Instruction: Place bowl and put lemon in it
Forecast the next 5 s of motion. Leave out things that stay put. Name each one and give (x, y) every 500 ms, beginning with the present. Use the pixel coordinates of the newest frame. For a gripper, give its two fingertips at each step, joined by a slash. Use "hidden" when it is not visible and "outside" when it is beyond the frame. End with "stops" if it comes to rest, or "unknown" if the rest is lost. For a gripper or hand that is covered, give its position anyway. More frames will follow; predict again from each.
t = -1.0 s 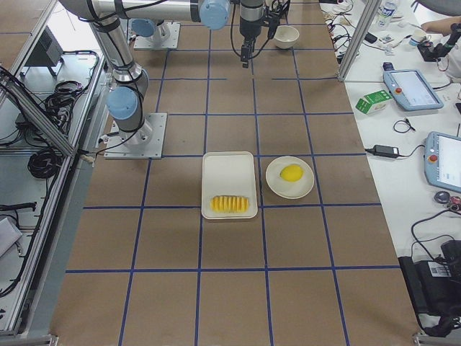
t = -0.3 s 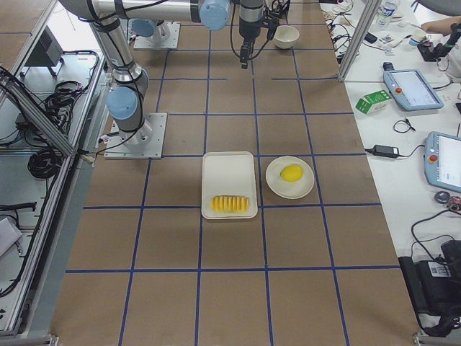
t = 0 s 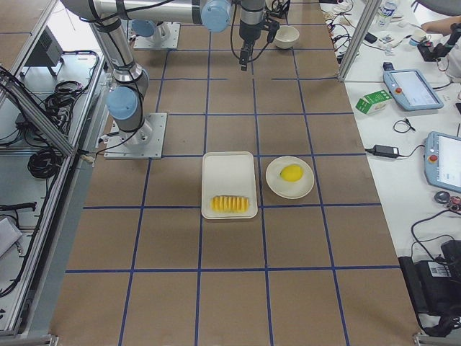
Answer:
yellow lemon: (292, 173) (292, 173) (292, 173) (292, 173) (292, 173) (292, 173) (292, 173) (292, 173) (290, 169) (285, 154) (276, 126)
small white bowl: (285, 37) (285, 37) (285, 37) (285, 37) (285, 37) (285, 37) (285, 37) (285, 37) (284, 35) (278, 35) (269, 37)
left gripper (near arm): (243, 71)/(243, 65) (253, 89)/(253, 83) (263, 108)/(263, 101) (273, 131)/(272, 124) (282, 156)/(282, 148) (290, 175)/(289, 166) (292, 180)/(291, 170) (292, 182)/(291, 172) (289, 177)/(289, 168) (284, 161)/(284, 152) (274, 132)/(275, 123)
right gripper (far arm): outside outside outside outside outside outside (282, 32)/(282, 27) (281, 31)/(281, 27) (281, 29)/(281, 26) (276, 28)/(276, 25) (265, 35)/(265, 32)

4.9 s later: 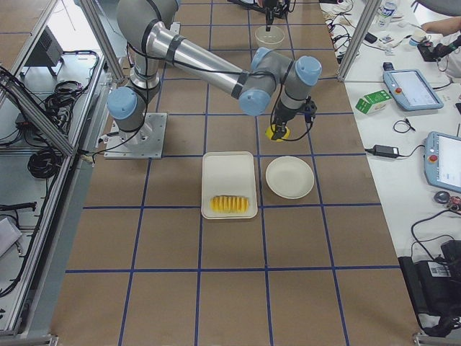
yellow lemon: (278, 133) (270, 105) (266, 86) (265, 77) (265, 67) (260, 65) (254, 65) (253, 68) (252, 70) stops
small white bowl: (269, 37) hidden (251, 71) stops
left gripper (near arm): (276, 139)/(277, 130) (267, 111)/(269, 103) (262, 91)/(264, 84) (261, 82)/(264, 75) (261, 72)/(263, 66) (255, 70)/(258, 63) (250, 70)/(252, 63) (250, 72)/(252, 65) (251, 74)/(252, 68) (251, 72)/(252, 66) (253, 69)/(253, 62)
right gripper (far arm): (268, 31)/(268, 28) (257, 46)/(257, 43) (251, 63)/(251, 60) outside outside outside outside outside outside outside outside

